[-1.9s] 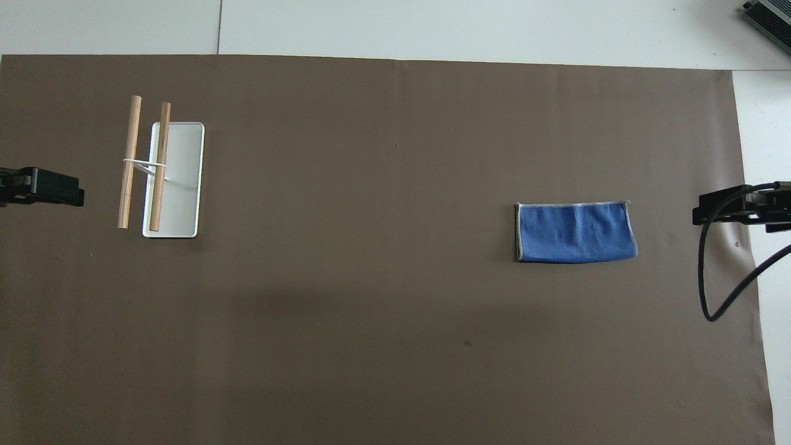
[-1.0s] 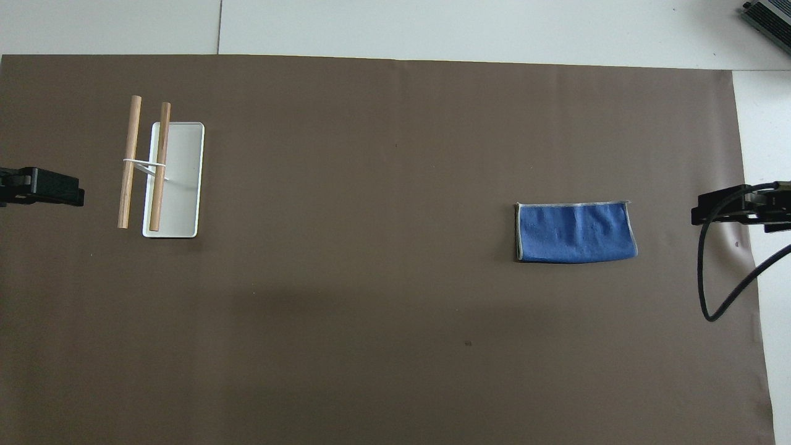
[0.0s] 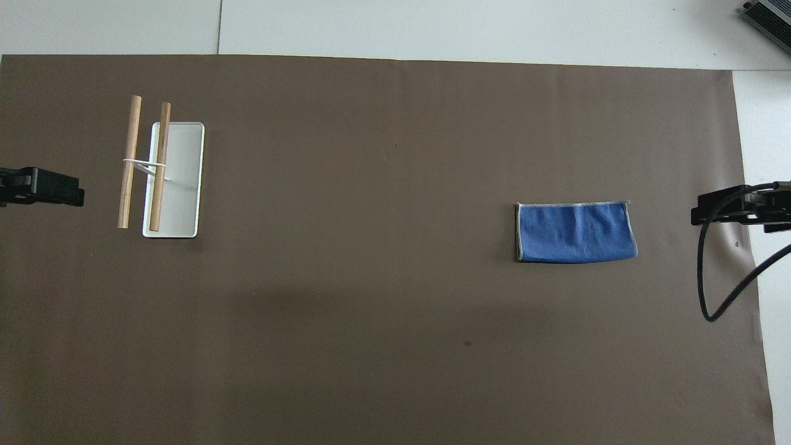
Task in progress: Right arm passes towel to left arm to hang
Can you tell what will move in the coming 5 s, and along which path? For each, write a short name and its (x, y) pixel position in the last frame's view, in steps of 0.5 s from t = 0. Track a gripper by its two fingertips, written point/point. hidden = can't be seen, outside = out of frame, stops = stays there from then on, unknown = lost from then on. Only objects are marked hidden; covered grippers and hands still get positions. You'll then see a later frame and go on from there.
blue towel: (576, 232) (576, 232) (576, 232) (576, 232) (576, 232) (576, 232) (576, 232) (577, 227) (567, 217) (549, 201) (493, 185)
robot's right gripper: (766, 224)/(697, 217) (749, 212)/(683, 206) (664, 209)/(611, 206) (609, 214)/(565, 216) (594, 227)/(554, 232) (593, 229)/(554, 236) (591, 229)/(554, 237) (578, 230)/(564, 233) (574, 221)/(569, 222) (561, 199)/(555, 199) (504, 177)/(498, 176)

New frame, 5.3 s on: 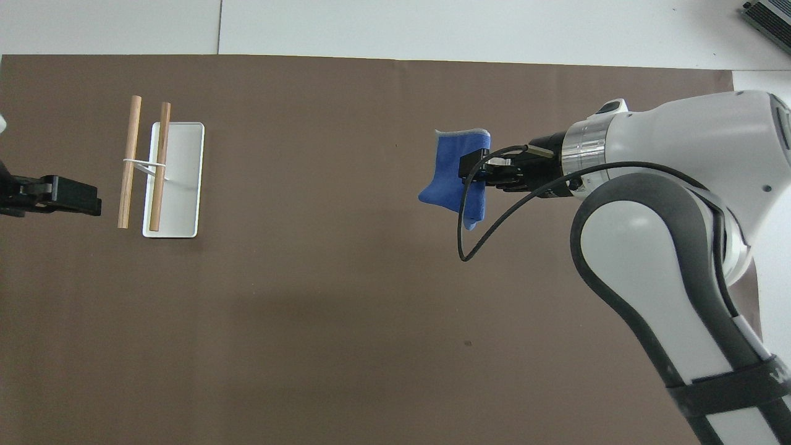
blue towel: (457, 176) (372, 171) (351, 182) (351, 182) (353, 182) (357, 184) (349, 185) (337, 187) (245, 166) (164, 154) (153, 152)
robot's left gripper: (107, 207)/(35, 210) (240, 209)/(185, 237) (294, 183)/(265, 236) (327, 158)/(311, 212) (336, 146)/(327, 182) (332, 159)/(332, 160) (330, 157)/(330, 158) (302, 145)/(302, 146) (215, 123)/(215, 124) (131, 117)/(132, 118) (89, 111)/(90, 112)
robot's right gripper: (455, 179)/(450, 177) (380, 172)/(376, 168) (356, 183)/(353, 179) (358, 184)/(354, 180) (358, 184)/(355, 180) (359, 186)/(356, 182) (370, 184)/(360, 172) (440, 176)/(408, 154) (529, 178)/(485, 169) (609, 187)/(557, 179) (712, 200)/(648, 187)

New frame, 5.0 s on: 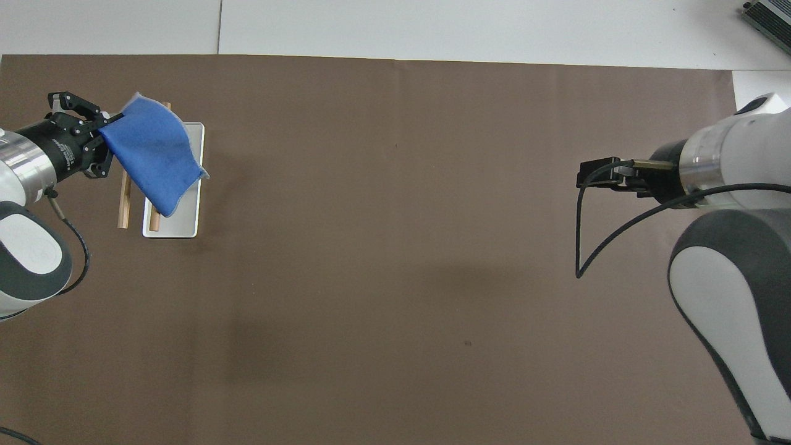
blue towel: (153, 152) (130, 147) (134, 151) (141, 153) (145, 152) (151, 150) (158, 150) stops
robot's left gripper: (92, 111)/(93, 112) (47, 118)/(48, 119) (66, 152)/(72, 156) (41, 139)/(85, 172) (45, 126)/(81, 173) (77, 147)/(84, 196) (143, 163)/(102, 180) (169, 162)/(111, 153) (112, 177)/(42, 167) (64, 214)/outside (55, 205)/outside
robot's right gripper: (705, 199)/(641, 187) (778, 221)/(711, 202) (769, 226)/(702, 207) (772, 225)/(704, 210) (784, 225)/(715, 212) (775, 232)/(706, 218) (770, 221)/(701, 215) (766, 223)/(697, 218) (770, 221)/(700, 216) (767, 214)/(697, 209) (768, 215)/(698, 210)

